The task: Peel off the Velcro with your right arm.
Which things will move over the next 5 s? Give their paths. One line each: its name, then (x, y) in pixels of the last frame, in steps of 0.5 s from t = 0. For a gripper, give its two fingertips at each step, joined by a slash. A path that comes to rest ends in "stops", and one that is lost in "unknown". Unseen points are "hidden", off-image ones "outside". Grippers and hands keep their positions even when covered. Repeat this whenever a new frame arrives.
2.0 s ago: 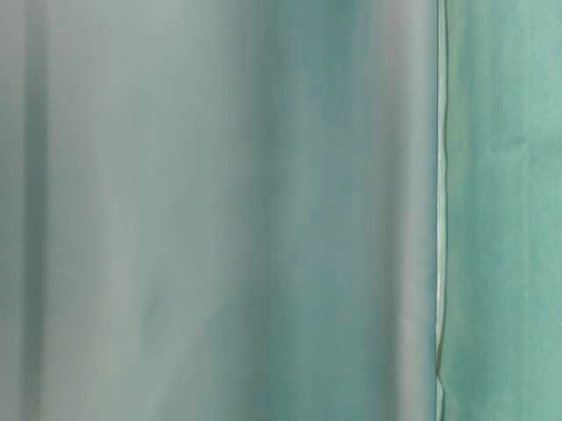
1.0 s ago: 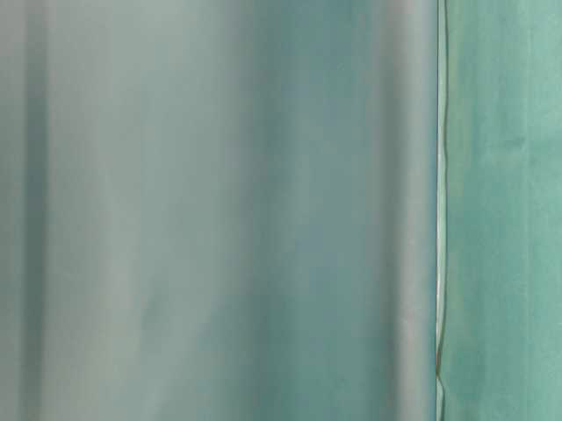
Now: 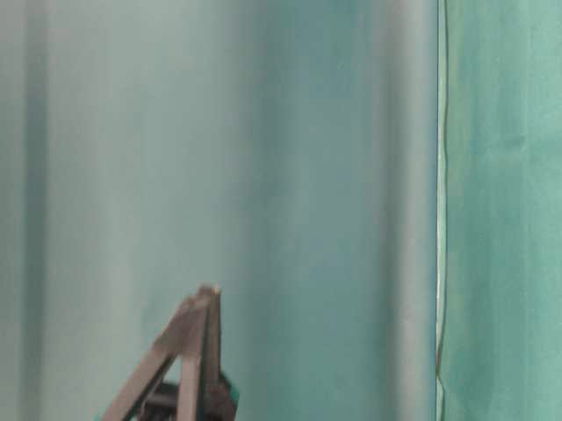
black Velcro strap: hidden hidden hidden hidden hidden hidden hidden hidden (525, 180) (383, 222) (285, 266)
left gripper: (212, 288)/(205, 288) (237, 233)/(227, 232) (332, 176)/(325, 174) (428, 172)/(418, 166) (524, 195)/(517, 186) (560, 197)/(560, 191) (560, 203)/(560, 198) (560, 209)/(560, 206) (546, 205)/(539, 198) (405, 248)/(397, 240) (308, 282)/(300, 277)

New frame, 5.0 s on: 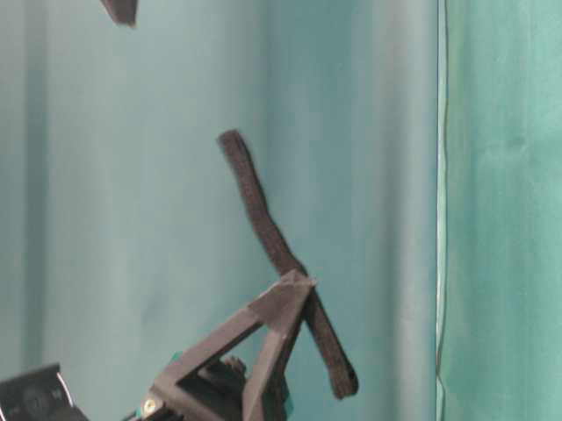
black Velcro strap: (286, 264) (257, 299) (240, 326) (234, 326) (234, 326) (235, 327) (236, 328) (238, 329) (240, 327) (246, 326) (247, 320)
left gripper: (310, 281)/(301, 275) (268, 308)/(282, 311) (242, 333)/(261, 335) (239, 334)/(259, 338) (240, 334)/(261, 337) (241, 335)/(261, 337) (243, 335)/(263, 337) (246, 334)/(265, 337) (248, 334)/(267, 338) (253, 332)/(271, 336) (255, 330)/(273, 335)
right gripper: (127, 24)/(174, 0) (160, 103)/(216, 67) (166, 150)/(225, 127) (164, 174)/(212, 160) (162, 191)/(209, 181) (170, 205)/(217, 195) (176, 212)/(225, 203) (178, 215)/(231, 205) (189, 212)/(244, 200) (194, 213)/(249, 201) (219, 213)/(245, 206)

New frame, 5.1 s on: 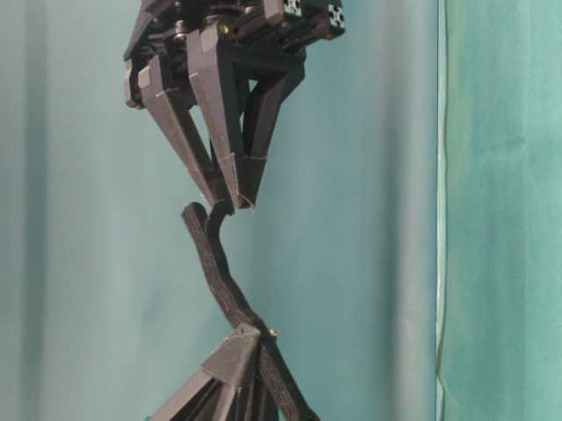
black Velcro strap: (247, 319) (251, 322) (253, 325) (258, 327) (261, 327) (261, 327) (260, 326) (260, 326) (259, 325) (257, 326) (255, 326)
left gripper: (255, 330)/(273, 334) (262, 333)/(279, 338) (266, 335)/(283, 339) (272, 338)/(289, 343) (275, 339)/(292, 344) (273, 339)/(291, 343) stops
right gripper: (225, 213)/(244, 208) (217, 217)/(235, 212) (210, 221)/(227, 216) (207, 221)/(226, 217) (215, 224)/(235, 219) (222, 225)/(236, 222) (223, 225)/(233, 223) (225, 224)/(235, 222) (226, 224)/(237, 221) (220, 224)/(230, 222) (214, 224)/(224, 224)

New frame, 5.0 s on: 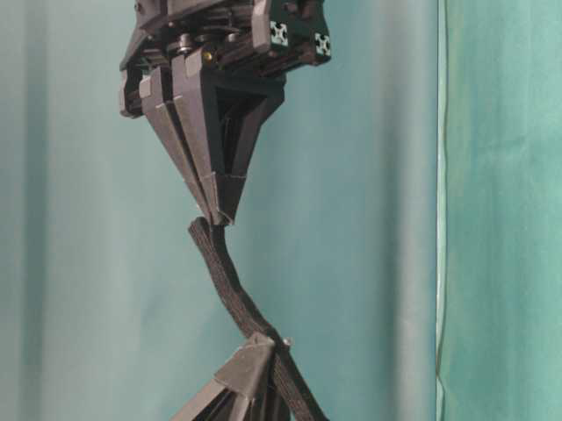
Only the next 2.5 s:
left gripper: (270, 339)/(287, 342) (269, 338)/(286, 342) (265, 338)/(284, 342) (261, 337)/(280, 341) (259, 337)/(277, 340) (256, 337)/(274, 341)
right gripper: (213, 225)/(223, 224) (221, 226)/(230, 225) (243, 232)/(253, 231) (258, 250)/(268, 248) (272, 271)/(282, 269) (304, 315)/(315, 312)

